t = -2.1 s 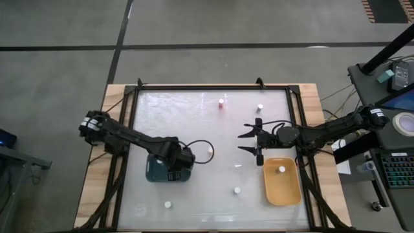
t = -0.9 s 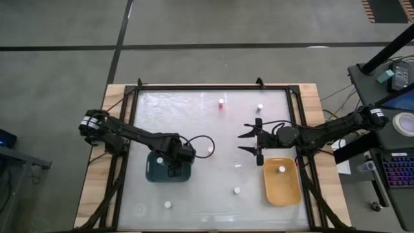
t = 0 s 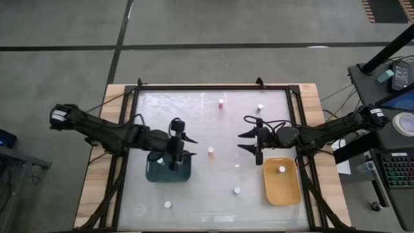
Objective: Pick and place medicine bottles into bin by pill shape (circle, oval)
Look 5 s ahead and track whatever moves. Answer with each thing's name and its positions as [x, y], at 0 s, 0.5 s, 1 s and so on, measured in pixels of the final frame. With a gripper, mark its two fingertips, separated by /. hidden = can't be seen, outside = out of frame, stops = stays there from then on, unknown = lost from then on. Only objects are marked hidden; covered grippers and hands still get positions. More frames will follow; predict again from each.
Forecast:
robot's left gripper: [198, 143]/[196, 152] [192, 128]/[193, 137] [189, 126]/[190, 135] stops
robot's right gripper: [238, 144]/[238, 136] [237, 138]/[239, 132] [243, 123]/[249, 119] [249, 104]/[255, 102] [257, 101]/[263, 99] [256, 105]/[262, 103] [256, 106]/[262, 104] [257, 105]/[260, 104] [257, 105]/[260, 104] [255, 106]/[259, 105] [254, 123]/[258, 121]

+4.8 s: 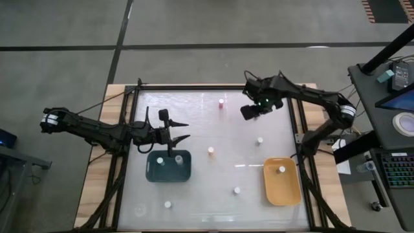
robot's right gripper: [254, 115]/[258, 114] [256, 135]/[259, 134] [259, 156]/[263, 154] [277, 181]/[280, 177] [286, 189]/[286, 184] [281, 192]/[280, 187] [280, 193]/[279, 188] [282, 189]/[281, 184] stops

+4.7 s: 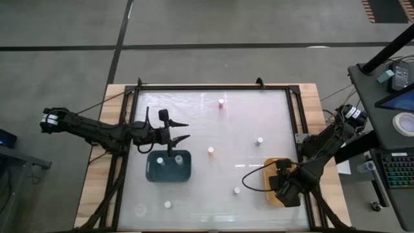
robot's right gripper: [282, 191]/[280, 183] [279, 192]/[279, 185] [255, 172]/[256, 169] [246, 143]/[247, 142] [259, 136]/[259, 136] [260, 137]/[263, 136] [257, 140]/[265, 137] [254, 141]/[263, 138] [255, 141]/[262, 139] stops

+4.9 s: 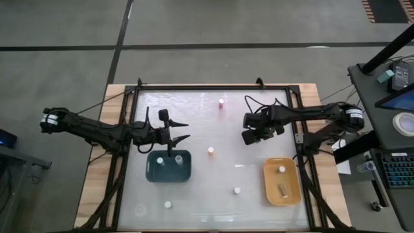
robot's right gripper: [255, 139]/[259, 138] [254, 152]/[258, 150] [268, 159]/[272, 157] [274, 166]/[278, 164] [274, 165]/[278, 163] [272, 168]/[276, 166] [272, 170]/[275, 168] [272, 172]/[275, 169] stops

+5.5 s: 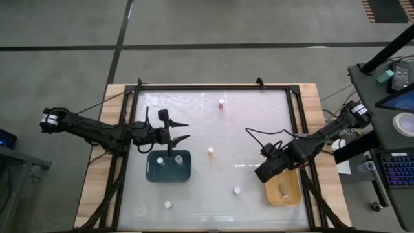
robot's right gripper: [264, 173]/[271, 168] [249, 174]/[255, 169] [233, 182]/[238, 177] [232, 188]/[240, 184] [233, 191]/[241, 187] [233, 192]/[242, 188] [233, 192]/[244, 187] [233, 193]/[242, 189] [234, 192]/[238, 190] [235, 192]/[239, 190] [247, 187]/[251, 184]

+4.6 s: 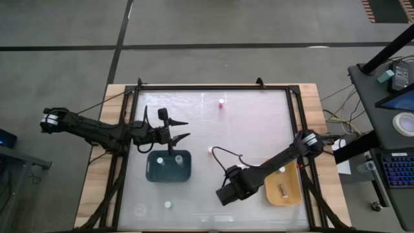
robot's right gripper: [236, 192]/[240, 189] [250, 186]/[254, 184] [259, 185]/[263, 182] [263, 188]/[267, 185] [271, 183]/[275, 180] [274, 179]/[278, 177] stops

